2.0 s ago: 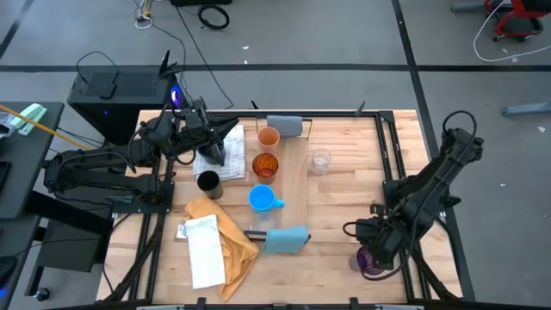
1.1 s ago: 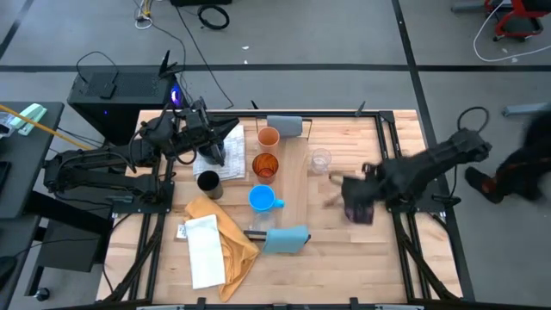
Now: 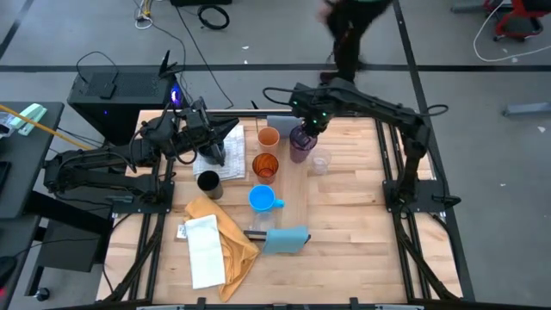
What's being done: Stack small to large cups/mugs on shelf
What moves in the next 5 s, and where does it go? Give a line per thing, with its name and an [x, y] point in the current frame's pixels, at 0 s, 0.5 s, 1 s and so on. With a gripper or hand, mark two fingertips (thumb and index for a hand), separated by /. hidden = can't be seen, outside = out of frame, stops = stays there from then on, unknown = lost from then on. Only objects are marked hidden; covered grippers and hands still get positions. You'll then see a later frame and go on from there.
passerby's hand: [320, 17]/[325, 23] outside [140, 15]/[149, 21] outside outside outside outside outside outside outside outside
robot's right gripper: [309, 135]/[309, 135] [310, 131]/[310, 131] [306, 133]/[306, 132] [304, 132]/[305, 131] [303, 132]/[304, 131] [302, 133]/[304, 131] [302, 134]/[304, 133] [301, 135]/[303, 134] [300, 136]/[303, 133] [301, 134]/[306, 130] [307, 122]/[312, 119]

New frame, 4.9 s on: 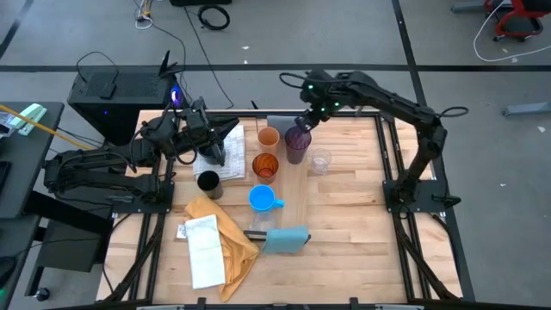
dark gray tumbler: [210, 184] [210, 184] [210, 184] [210, 184] [210, 184] [210, 184] [210, 185] [211, 185] [213, 186] [221, 185] [249, 179]
robot's left gripper: [238, 118]/[240, 121] [238, 118]/[240, 121] [239, 120]/[240, 123] [221, 145]/[223, 147] [196, 173]/[198, 175] [193, 175]/[200, 180] [196, 176]/[205, 181] [201, 175]/[209, 180] [205, 174]/[212, 180] [209, 178]/[209, 179] [212, 159]/[212, 160]
robot's right gripper: [304, 124]/[309, 121] [330, 129]/[335, 125] [340, 151]/[344, 148] [342, 156]/[347, 152] [342, 156]/[346, 152] [342, 156]/[346, 152] [342, 155]/[346, 152] stops

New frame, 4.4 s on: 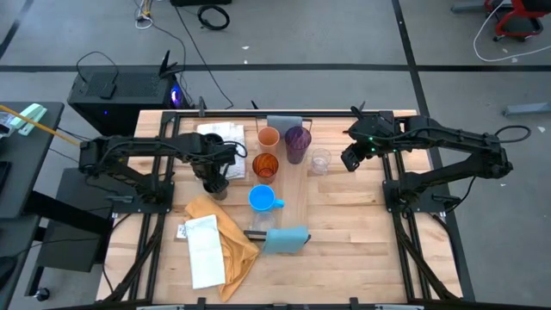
dark gray tumbler: [215, 186] [244, 180] [272, 174] [284, 171] [286, 171] [292, 173] [304, 180] [305, 180] [299, 176] [293, 171] [291, 169]
robot's left gripper: [209, 178]/[210, 178] [206, 167]/[206, 167] [254, 152]/[255, 152] [280, 159]/[280, 159] [286, 158]/[287, 159] [284, 160]/[284, 161] [294, 169]/[294, 169] [297, 163]/[297, 164] [287, 161]/[288, 162] stops
robot's right gripper: [343, 154]/[346, 151] [343, 152]/[346, 149] [350, 149]/[353, 146] [370, 143]/[373, 141] [367, 143]/[371, 140] [361, 145]/[365, 143] stops

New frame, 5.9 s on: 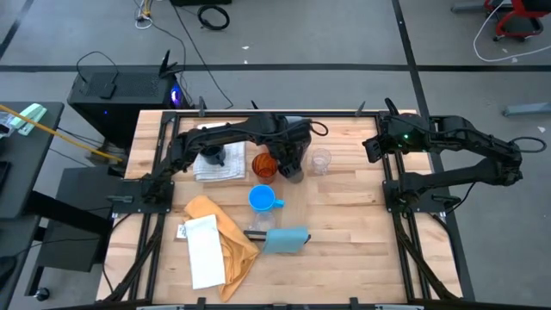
robot's left gripper: [286, 158]/[286, 159] [286, 160]/[286, 161] [286, 159]/[288, 161] [285, 157]/[289, 165] [287, 155]/[291, 163] [286, 160]/[290, 168] [285, 161]/[289, 170] [283, 150]/[288, 159] [254, 126]/[260, 133] [245, 73]/[252, 76] outside/[240, 6]

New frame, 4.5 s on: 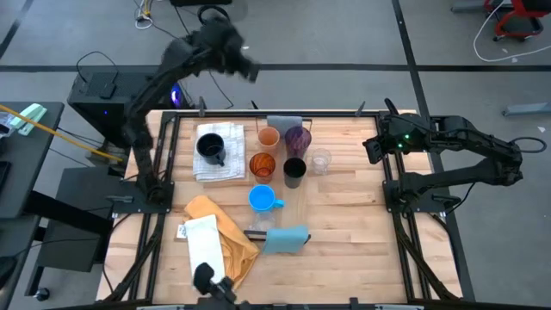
dark navy mug: [211, 149] [211, 149] [211, 149] [211, 149] [211, 149] [211, 149] [211, 149] [213, 148] [215, 148] [216, 145] [213, 132]
robot's left gripper: [245, 73]/[252, 76] outside/[240, 6] [297, 32]/[296, 35] [266, 45]/[266, 45] [245, 81]/[245, 81] [212, 120]/[213, 120] [192, 135]/[198, 137] [192, 139]/[202, 142] [200, 140]/[209, 144] [207, 138]/[208, 139] [203, 132]/[204, 133]
robot's right gripper: [363, 144]/[366, 142] [363, 143]/[367, 140] [363, 143]/[367, 141] [365, 144]/[368, 141] [364, 143]/[368, 141] [361, 141]/[365, 139] [355, 145]/[359, 142] [353, 146]/[356, 143] [352, 145]/[355, 143] [351, 144]/[355, 142] [348, 143]/[351, 140]

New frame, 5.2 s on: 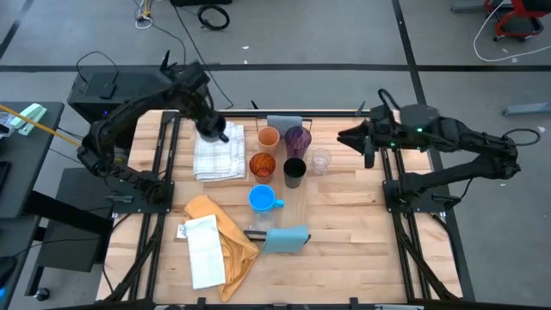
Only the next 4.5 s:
dark navy mug: [212, 127] [228, 124] [244, 122] [252, 110] [254, 97] [259, 97] [263, 98] [268, 102] stops
robot's left gripper: [202, 119]/[203, 119] [214, 99]/[216, 99] [234, 112]/[235, 113] [238, 96]/[239, 96] [239, 90]/[240, 91] [247, 91]/[248, 92] [249, 91]/[250, 92] [254, 95]/[255, 95] stops
robot's right gripper: [337, 139]/[339, 134] [304, 144]/[305, 137] [277, 149]/[279, 136] [279, 130]/[283, 116] [281, 117]/[286, 104] [280, 116]/[286, 103] [281, 114]/[286, 103] [281, 114]/[285, 106] [282, 114]/[284, 109] [282, 119]/[285, 111]

